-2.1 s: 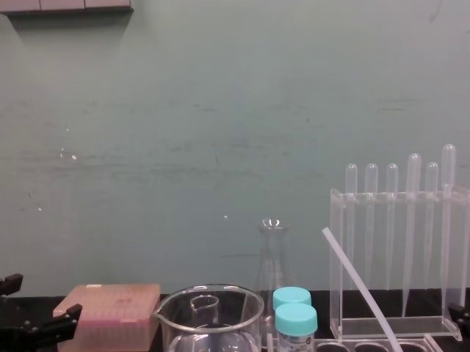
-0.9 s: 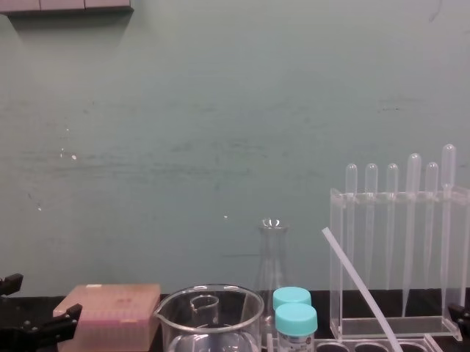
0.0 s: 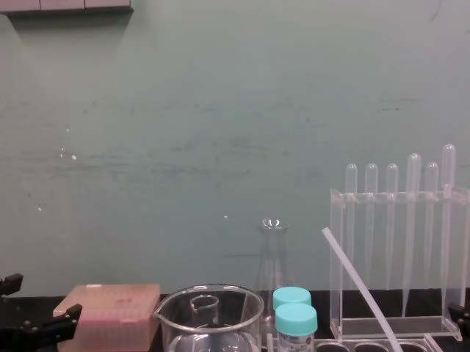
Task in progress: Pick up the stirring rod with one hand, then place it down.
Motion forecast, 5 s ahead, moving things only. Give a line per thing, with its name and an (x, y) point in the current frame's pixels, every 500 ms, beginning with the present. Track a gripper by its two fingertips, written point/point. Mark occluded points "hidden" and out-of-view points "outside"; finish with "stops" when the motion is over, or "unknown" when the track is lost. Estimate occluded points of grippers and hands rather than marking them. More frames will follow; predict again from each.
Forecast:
white stirring rod: (377, 312) (377, 312) (377, 312) (377, 312) (377, 312) (377, 312) (377, 312) (377, 312) (377, 312) (380, 309) (388, 250)
right black gripper: (452, 311)/(469, 279) (452, 311)/(469, 279) (431, 260)/(466, 221) (397, 174)/(459, 126) (337, 225)/(386, 189) (314, 253)/(356, 223) (316, 265)/(356, 238) (320, 273)/(354, 250) (331, 267)/(347, 256) (338, 260)/(349, 253) (356, 194)/(367, 188)

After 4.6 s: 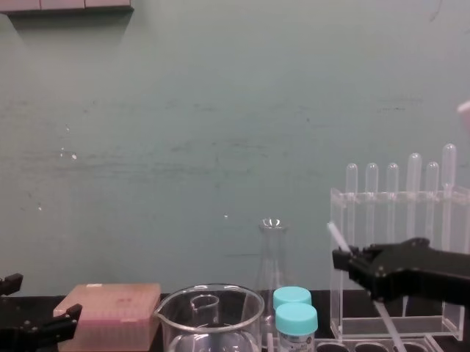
white stirring rod: (380, 309) (390, 235) (402, 179) (418, 193) stops
right black gripper: (339, 258)/(350, 252) (360, 177)/(371, 172) (380, 117)/(391, 112) (395, 132)/(407, 127) stops

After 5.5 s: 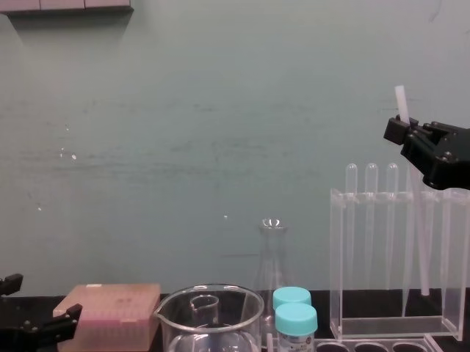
white stirring rod: (416, 191) (411, 205) (406, 220) (402, 235) (382, 266) (380, 291) (380, 291) (377, 307) (377, 311) stops
right black gripper: (393, 130)/(405, 125) (386, 144)/(398, 139) (380, 158)/(391, 153) (373, 172)/(384, 167) (352, 209)/(363, 204) (347, 233)/(357, 227) (347, 234)/(358, 228) (335, 238)/(356, 220) (339, 207)/(374, 184) (369, 217)/(404, 192) (404, 239)/(437, 213)

